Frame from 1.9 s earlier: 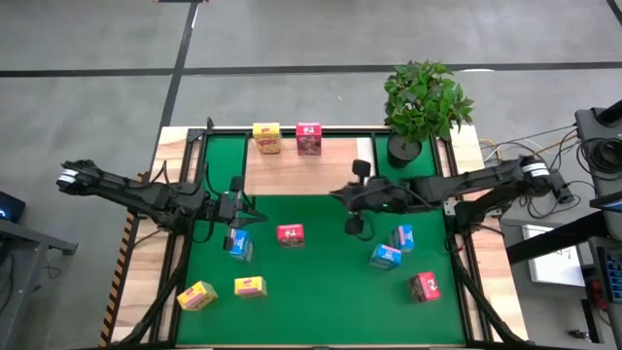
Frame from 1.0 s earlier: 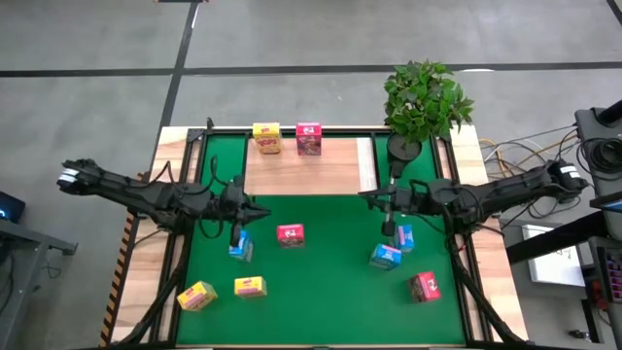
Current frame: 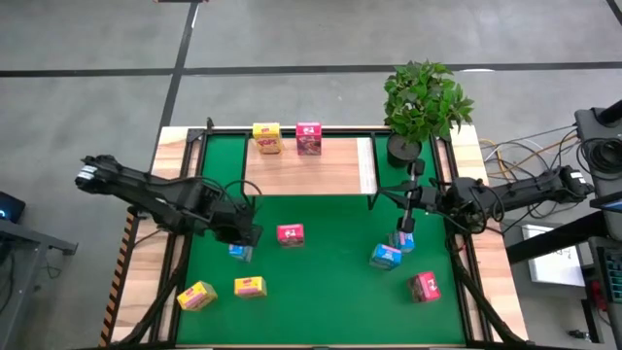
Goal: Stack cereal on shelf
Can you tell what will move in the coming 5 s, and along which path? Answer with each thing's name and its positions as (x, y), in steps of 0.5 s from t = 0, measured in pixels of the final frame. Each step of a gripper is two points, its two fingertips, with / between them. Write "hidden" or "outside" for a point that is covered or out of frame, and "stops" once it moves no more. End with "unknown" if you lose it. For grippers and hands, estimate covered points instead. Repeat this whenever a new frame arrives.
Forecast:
blue cereal box: (240, 245) (240, 245) (239, 245) (236, 246) (237, 247) (238, 247) (240, 248) (240, 248) (242, 248) (245, 247) (258, 226)
robot's left gripper: (241, 244)/(245, 245) (239, 247)/(246, 250) (234, 251)/(241, 254) (228, 251)/(234, 253) (237, 249)/(244, 251) (245, 251)/(251, 253) (234, 238)/(240, 240) (228, 240)/(245, 247) (232, 242)/(246, 249) (237, 243)/(247, 248) (260, 222)/(266, 231)

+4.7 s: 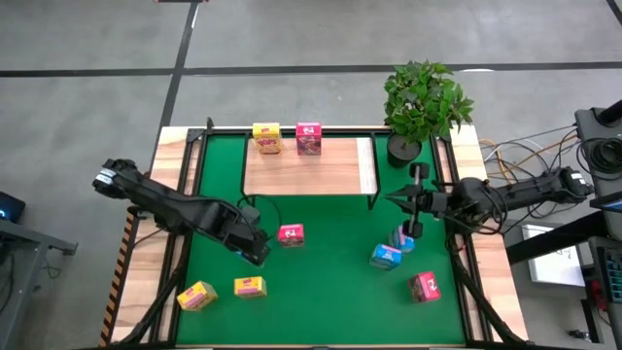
blue cereal box: (247, 246) (266, 213) (284, 179) (302, 152) (318, 147) (333, 142) (341, 144) (338, 151) stops
red cereal box: (291, 235) (293, 227) (295, 219) (296, 213) stops
robot's left gripper: (246, 242)/(254, 248) (268, 209)/(271, 219) (275, 160)/(277, 172) (297, 142)/(299, 154) (323, 134)/(324, 146) (337, 130)/(337, 141) (341, 138)/(342, 148) (342, 138)/(343, 152) (334, 133)/(335, 148) (318, 155)/(317, 172) (300, 187)/(300, 205)
robot's right gripper: (385, 195)/(385, 195) (389, 197)/(389, 197) (391, 194)/(391, 194) (391, 190)/(391, 190) (390, 192)/(390, 192) (393, 193)/(393, 193) (393, 193)/(393, 193) (393, 193)/(393, 193) (392, 190)/(392, 190) (379, 185)/(379, 185) (359, 187)/(359, 187)

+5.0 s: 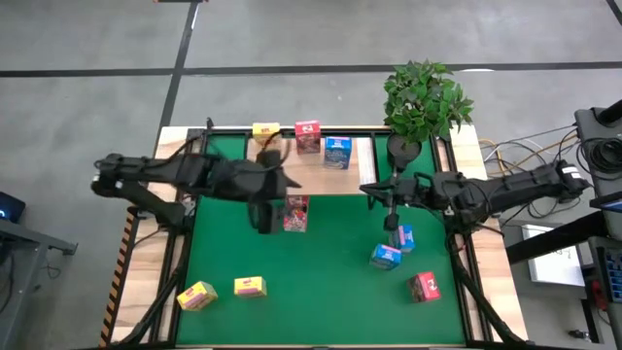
blue cereal box: (337, 153) (337, 153) (337, 153) (337, 153) (337, 153) (338, 153) (338, 153) (338, 153) (339, 151) (344, 140) (346, 136)
robot's left gripper: (300, 187)/(300, 205) (276, 189)/(277, 207) (264, 186)/(264, 203) (261, 183)/(262, 200) stops
robot's right gripper: (359, 187)/(359, 187) (343, 176)/(343, 176) (337, 141)/(337, 141) (339, 136)/(339, 133) (333, 147)/(335, 129) (335, 146)/(338, 127) (337, 150)/(340, 131) (337, 152)/(339, 134) (338, 153)/(339, 139) (342, 144)/(343, 132) (344, 139)/(345, 127)

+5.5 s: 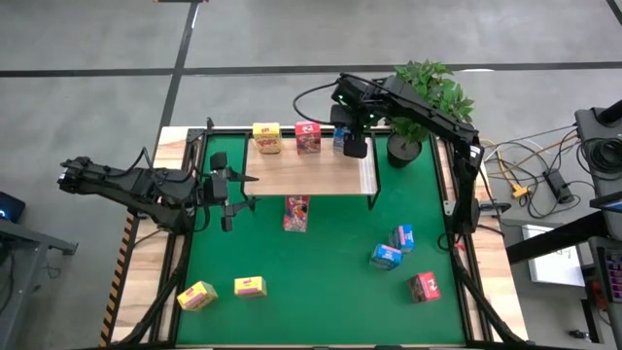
robot's right gripper: (344, 139)/(345, 127) (343, 140)/(345, 125) (339, 137)/(343, 119) (329, 159)/(330, 148) (349, 149)/(349, 149) (356, 141)/(356, 141) (356, 140)/(356, 140) (347, 152)/(347, 152) (309, 142)/(309, 142) (294, 147)/(294, 147) (294, 141)/(294, 141)

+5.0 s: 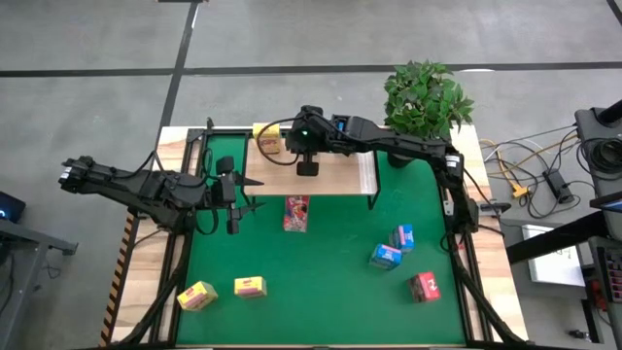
robot's left gripper: (264, 184)/(266, 201) (264, 184)/(266, 201) (263, 183)/(266, 199) (261, 179)/(265, 195) (275, 202)/(278, 218) (286, 231)/(288, 247) (290, 256)/(292, 272) (284, 289)/(281, 306) stops
robot's right gripper: (294, 141)/(294, 141) (294, 139)/(294, 139) (293, 151)/(293, 151) (301, 182)/(301, 182) (302, 218)/(302, 218) (318, 245)/(318, 245) (306, 244)/(306, 244) (297, 232)/(297, 232) (295, 229)/(295, 229) (281, 232)/(281, 232) (294, 229)/(294, 229)

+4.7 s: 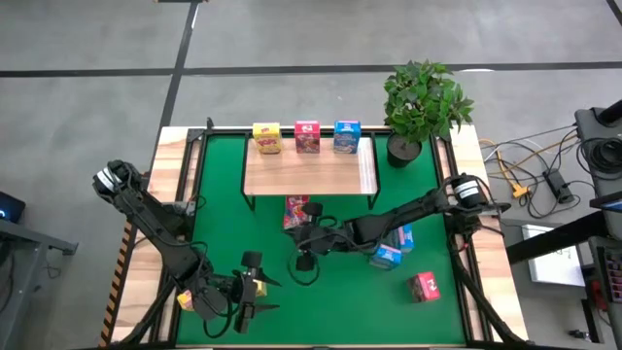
red cereal box: (296, 213) (297, 224) (297, 236) (297, 247) (306, 269) (305, 269) (305, 269) (306, 269) (307, 269) stops
robot's left gripper: (282, 287)/(279, 305) (282, 286)/(279, 304) (283, 286)/(280, 304) (283, 284)/(281, 302) (289, 276)/(288, 293) (289, 276)/(288, 290) (291, 270)/(293, 285) (293, 270)/(295, 287) (296, 270)/(299, 286) (300, 265)/(305, 279) (300, 256)/(306, 268)
robot's right gripper: (286, 230)/(286, 230) (290, 226)/(290, 226) (294, 223)/(294, 223) (301, 262)/(301, 262) (329, 282)/(329, 282) (324, 286)/(324, 286) (317, 279)/(317, 279) (316, 280)/(316, 280) (321, 276)/(321, 276) (324, 276)/(324, 276) (327, 281)/(327, 281)

